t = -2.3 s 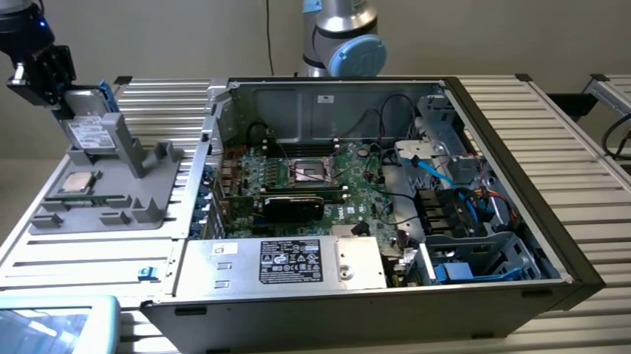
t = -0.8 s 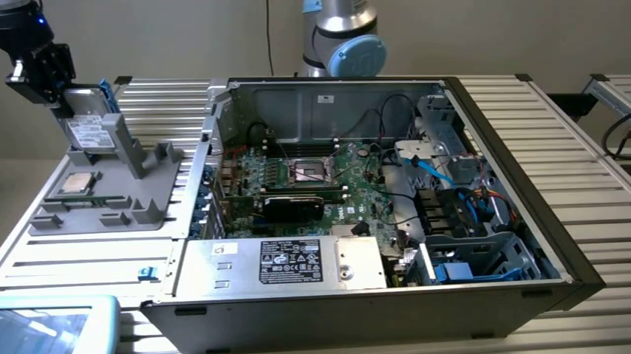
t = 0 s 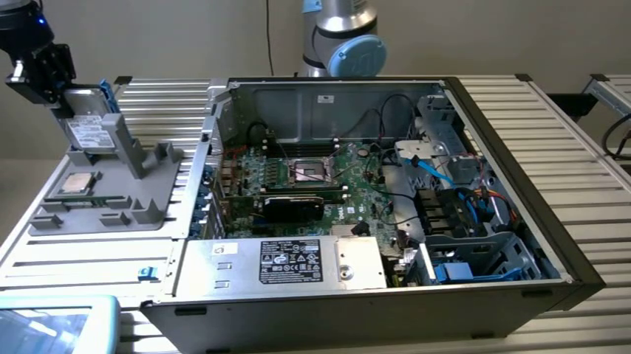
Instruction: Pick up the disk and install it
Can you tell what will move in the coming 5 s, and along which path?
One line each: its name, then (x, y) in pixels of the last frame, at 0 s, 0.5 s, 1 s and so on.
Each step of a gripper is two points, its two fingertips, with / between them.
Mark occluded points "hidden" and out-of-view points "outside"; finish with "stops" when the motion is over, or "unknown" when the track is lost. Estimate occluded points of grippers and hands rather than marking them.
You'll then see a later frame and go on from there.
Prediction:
hard disk in blue caddy: (94, 121) (94, 121) (93, 121) (93, 120) (93, 119) (92, 118) (91, 117) (90, 115) (88, 113) (87, 111) (84, 105)
gripper: (77, 113)/(70, 122) (76, 112)/(70, 121) (76, 112)/(69, 121) (75, 111)/(68, 120) (75, 111)/(68, 119) (75, 110)/(68, 119) (74, 108)/(67, 117) (73, 106)/(66, 115) (71, 104)/(64, 113) (70, 102)/(63, 111) (68, 99)/(61, 107)

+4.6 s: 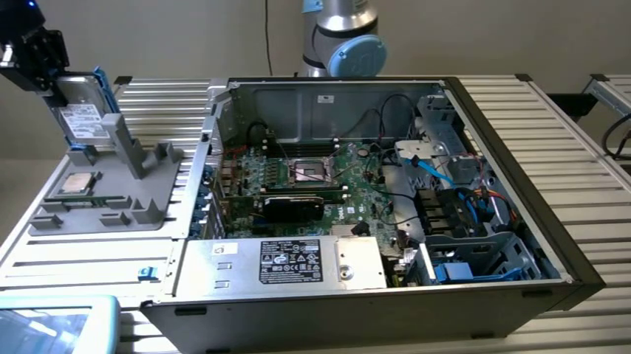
hard disk in blue caddy: (87, 111) (83, 103) (79, 95) (75, 87) (71, 79) (72, 70) (75, 60) (78, 51) (80, 41) (86, 34) (97, 30)
gripper: (70, 102)/(63, 111) (67, 98)/(60, 106) (62, 89)/(54, 98) (57, 80)/(48, 89) (52, 71)/(43, 80) (48, 62)/(39, 70) (48, 51)/(39, 59) (54, 40)/(44, 48) (59, 30)/(50, 37) (68, 22)/(59, 29) (79, 15)/(70, 22)

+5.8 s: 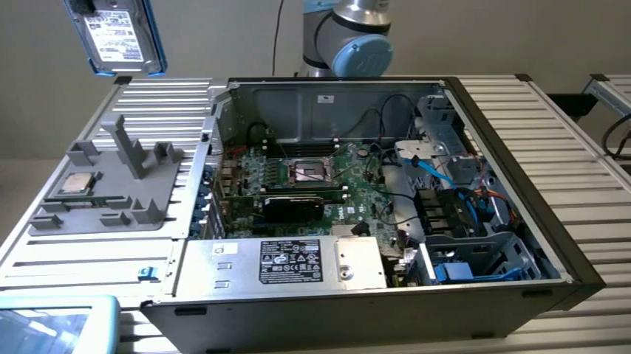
hard disk in blue caddy: (114, 25) (122, 24) (130, 24) (143, 21) (154, 21) (162, 21) (170, 23) (180, 25) (195, 25) (209, 27) (222, 29)
gripper: (95, 11)/(87, 18) (100, 12)/(92, 19) (110, 9)/(103, 16) (123, 7)/(116, 13) (134, 5)/(128, 11) (140, 6)/(134, 13) (146, 8)/(140, 15) (158, 8)/(153, 16) (174, 8)/(169, 15) (187, 10)/(182, 17) (200, 12)/(196, 20)

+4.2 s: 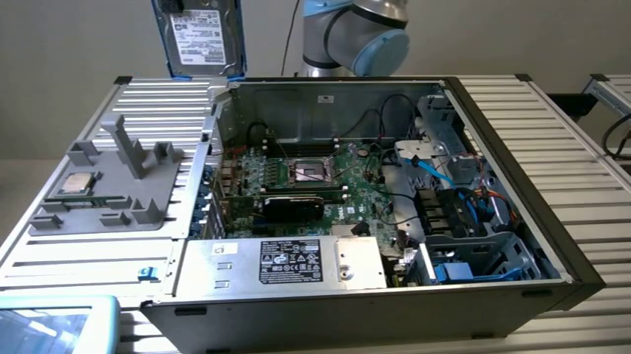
hard disk in blue caddy: (201, 26) (214, 28) (227, 30) (240, 33) (252, 35) (265, 38) (280, 41) (296, 43) (311, 47) (328, 50) (347, 54)
gripper: (179, 9)/(174, 16) (192, 10)/(187, 18) (205, 13)/(201, 21) (218, 15)/(215, 23) (230, 17)/(227, 26) (243, 20)/(241, 29) (258, 22)/(257, 31) (273, 24)/(272, 33) (287, 27)/(287, 37) (302, 30)/(303, 40) (318, 32)/(320, 43)

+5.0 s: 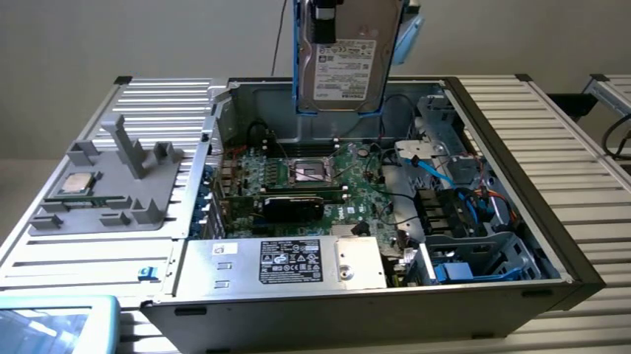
hard disk in blue caddy: (347, 54) (366, 56) (385, 57) (403, 59) (428, 60) (445, 61) (460, 63) (465, 64) (469, 65) (472, 66) (476, 67)
gripper: (318, 32)/(320, 43) (335, 34)/(339, 46) (355, 35)/(360, 47) (378, 35)/(384, 47) (401, 34)/(408, 47) (421, 33)/(430, 46) (434, 35)/(444, 47) (443, 39)/(455, 51) stops

